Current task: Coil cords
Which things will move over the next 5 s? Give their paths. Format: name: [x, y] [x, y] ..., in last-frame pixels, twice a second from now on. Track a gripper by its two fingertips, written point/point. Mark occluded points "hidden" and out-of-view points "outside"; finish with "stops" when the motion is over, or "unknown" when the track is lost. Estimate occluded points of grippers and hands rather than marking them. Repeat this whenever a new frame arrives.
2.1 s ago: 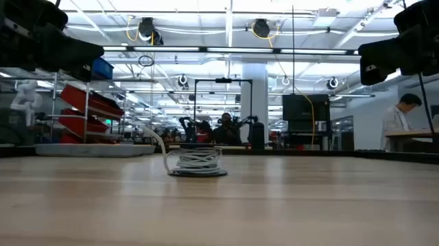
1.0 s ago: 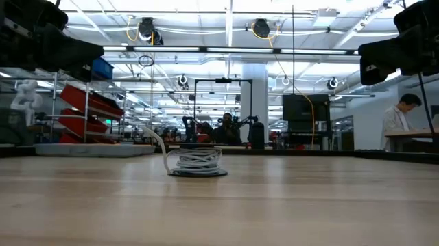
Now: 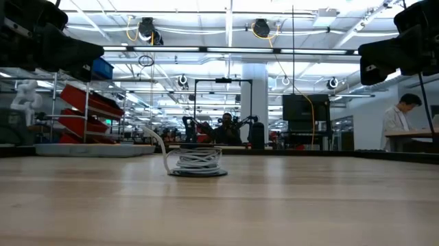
left gripper: [104, 51]/[102, 49] [104, 51]/[102, 49] [104, 51]/[102, 49] [104, 51]/[102, 49] [104, 51]/[103, 49] [105, 51]/[104, 49] outside outside [138, 14]/[134, 13] [142, 14]/[137, 14] [145, 14]/[141, 16]
right gripper: [359, 51]/[360, 49] [359, 51]/[360, 49] [359, 51]/[360, 49] [361, 38]/[363, 37] [368, 8]/[370, 7] outside outside [285, 17]/[283, 14] [263, 61]/[254, 55] [238, 112]/[228, 97] [227, 142]/[217, 119]

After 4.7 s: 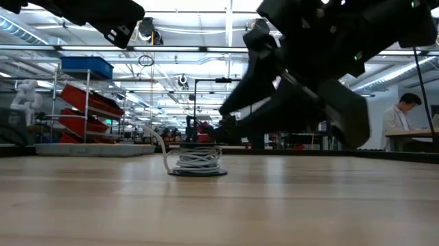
black cord spool: [198, 160] [198, 160] [197, 160] [195, 157] [191, 150] hidden hidden hidden hidden hidden [221, 94]
white cord: [194, 158] [194, 158] [194, 158] [192, 156] [187, 149] hidden hidden hidden hidden hidden [217, 99]
right gripper: [228, 133]/[220, 112] [227, 148]/[214, 124] [224, 159]/[210, 135] [218, 150]/[214, 138] [210, 141]/[209, 137] outside outside outside outside outside [224, 70]/[226, 68]

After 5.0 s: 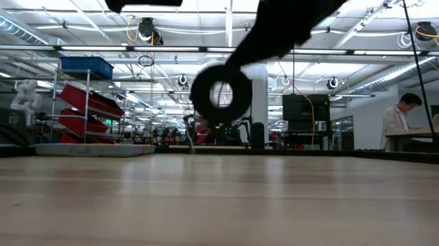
black cord spool: [221, 94] [226, 143] [222, 143] [222, 143] [221, 143] [226, 140] [232, 131] [244, 95] [251, 74] hidden hidden
white cord: [217, 99] [222, 144] [218, 144] [218, 144] [217, 144] [221, 141] [227, 133] [238, 100] [225, 69] [196, 51] hidden
left gripper: outside [188, 58]/[185, 55] [203, 127]/[200, 126] [204, 127]/[202, 126] [203, 128]/[202, 126] [207, 125]/[206, 124] [211, 118]/[210, 117] [220, 85]/[218, 84] [226, 65]/[224, 64] outside outside
right gripper: [224, 70]/[226, 68] [225, 115]/[226, 113] [235, 118]/[236, 116] [234, 118]/[236, 116] [234, 118]/[235, 116] [244, 101]/[242, 98] [257, 81]/[253, 77] [250, 57]/[247, 58] [245, 42]/[243, 46] outside outside

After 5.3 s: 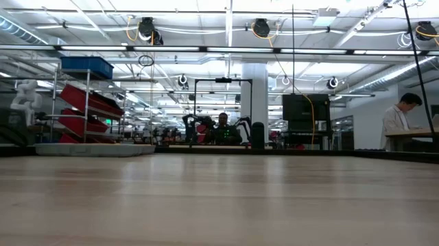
white cord: hidden hidden hidden hidden hidden hidden hidden hidden [118, 52] [198, 24] [187, 55]
right gripper: outside outside outside outside outside outside [220, 4]/[218, 1] [217, 6]/[216, 2] [212, 8]/[212, 4] [215, 7]/[216, 3] outside

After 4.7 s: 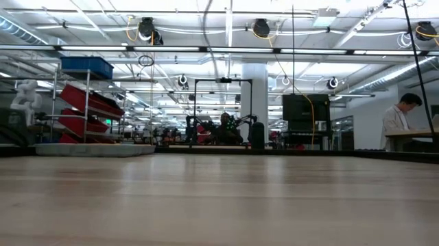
white cord: [210, 46] [172, 60] [182, 51] [192, 42] [199, 59] [206, 77] [233, 77] [274, 58] hidden [180, 15] [145, 72]

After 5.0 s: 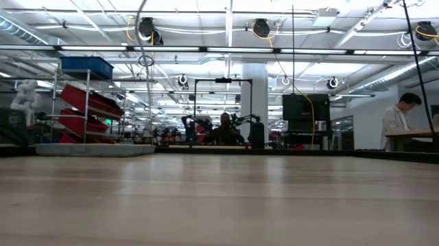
white cord: [145, 72] [161, 79] [173, 84] [155, 82] [165, 82] [185, 82] [166, 89] [182, 90] [225, 90] [247, 87] [217, 96]

